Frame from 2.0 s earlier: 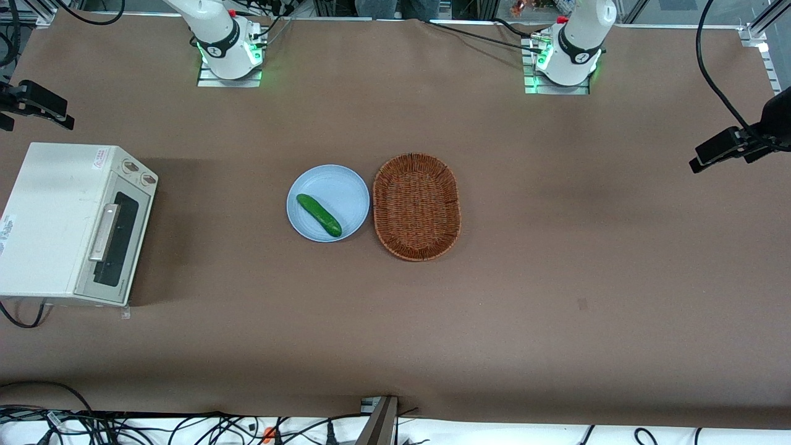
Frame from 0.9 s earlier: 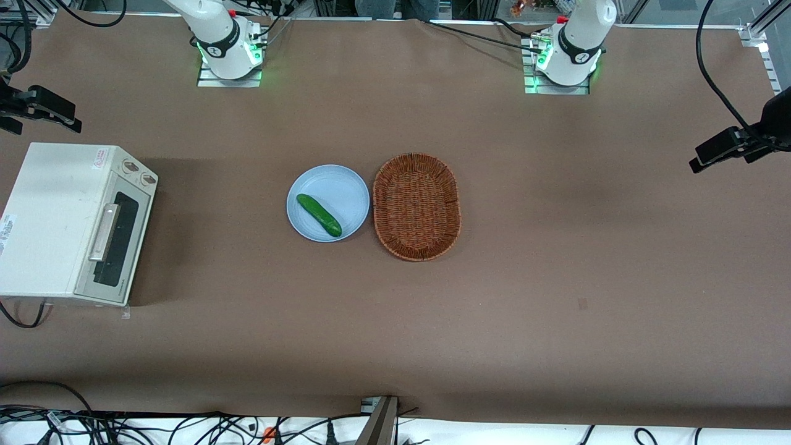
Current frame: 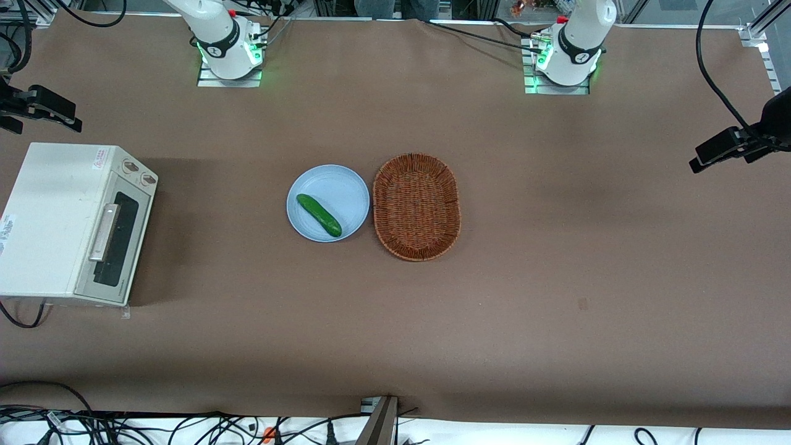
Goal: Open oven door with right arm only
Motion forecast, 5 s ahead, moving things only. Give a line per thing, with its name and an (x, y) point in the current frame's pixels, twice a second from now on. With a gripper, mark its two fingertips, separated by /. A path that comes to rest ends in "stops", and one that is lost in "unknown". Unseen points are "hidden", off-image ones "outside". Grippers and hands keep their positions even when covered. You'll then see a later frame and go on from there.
gripper: (24, 129)/(78, 128) (26, 129)/(80, 127) (66, 152)/(114, 149) (103, 182)/(142, 179) (118, 202)/(131, 201) (107, 212)/(108, 212) (104, 218)/(104, 218) (103, 221)/(104, 221) (102, 222)/(103, 222) (106, 223)/(107, 223) (118, 225)/(119, 225)

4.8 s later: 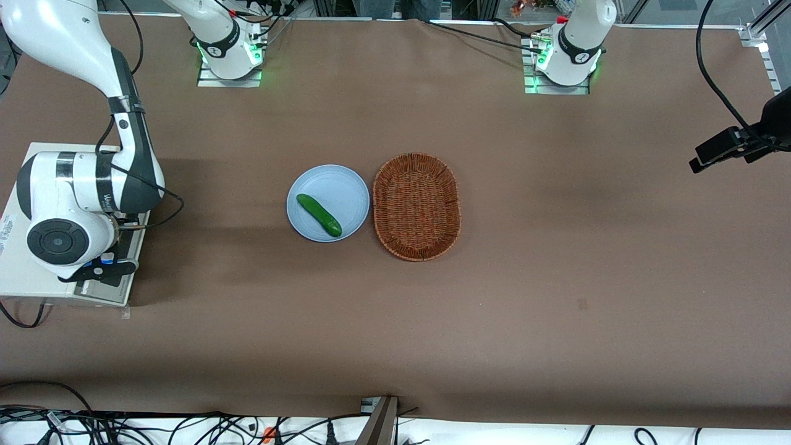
oven door with glass window: (115, 240) (122, 241) (139, 242) (148, 245) (157, 247) (163, 250) stops
gripper: (112, 224)/(113, 224) (129, 227)/(130, 227) (165, 237)/(166, 237) (194, 249)/(194, 249) (199, 252)/(200, 252) (201, 252)/(201, 252) (203, 253)/(203, 253) (223, 254)/(224, 254) (184, 250)/(210, 251) (122, 215)/(166, 215) (68, 156)/(117, 155)

